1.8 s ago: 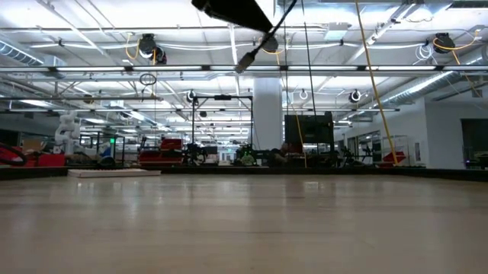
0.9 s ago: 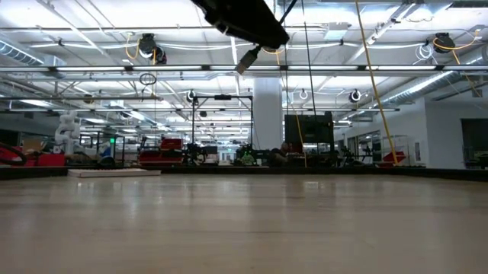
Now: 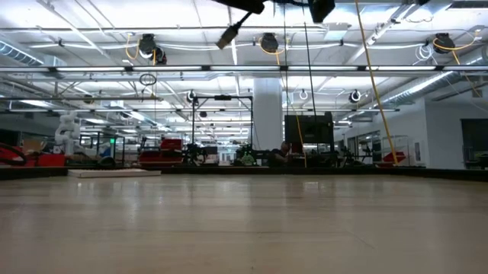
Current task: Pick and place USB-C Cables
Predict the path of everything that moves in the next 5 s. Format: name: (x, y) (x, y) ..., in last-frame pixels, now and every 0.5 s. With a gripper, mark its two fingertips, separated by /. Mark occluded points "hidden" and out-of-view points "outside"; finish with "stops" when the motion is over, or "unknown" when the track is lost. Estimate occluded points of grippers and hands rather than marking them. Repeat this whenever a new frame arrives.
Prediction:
black coiled USB cable: (273, 3) (287, 6) (292, 6) (296, 5) (299, 5) (302, 3) (300, 4) (298, 7) (296, 8) (294, 7) (287, 2)
robot's left gripper: (262, 11)/(263, 11) outside outside outside outside outside outside outside outside outside outside

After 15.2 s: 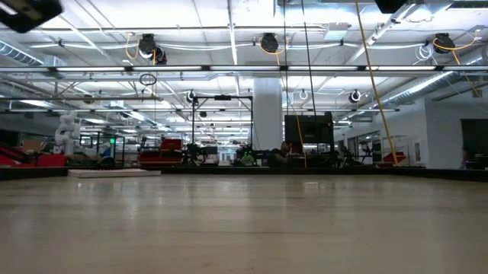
robot's left gripper: outside (112, 25)/(111, 24) (174, 6)/(173, 5) (191, 8)/(190, 6) outside outside outside outside outside stops
robot's right gripper: outside outside outside outside outside outside (477, 23)/(477, 23) outside outside outside outside

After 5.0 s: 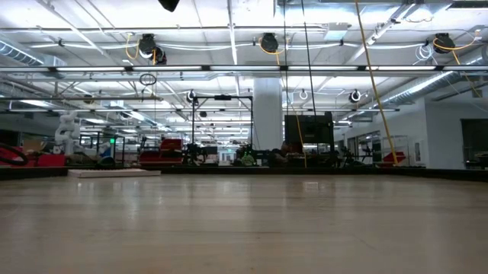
black coiled USB cable: hidden hidden hidden hidden hidden hidden hidden hidden hidden (371, 25) (378, 6)
robot's right gripper: outside outside outside outside outside outside outside outside (453, 115)/(442, 115) (364, 29)/(359, 31) outside

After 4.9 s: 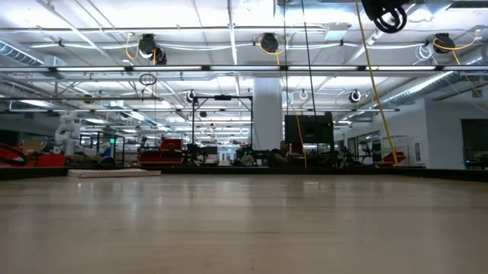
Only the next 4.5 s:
black coiled USB cable: (379, 8) (375, 2) (377, 3) (378, 7) (381, 14) (381, 18) (382, 17) (385, 17) (374, 18) (318, 22)
robot's right gripper: outside outside outside outside (360, 3)/(356, 6) (363, 16)/(359, 19) (366, 13)/(361, 16) (366, 13)/(362, 16) (371, 8)/(358, 17) outside

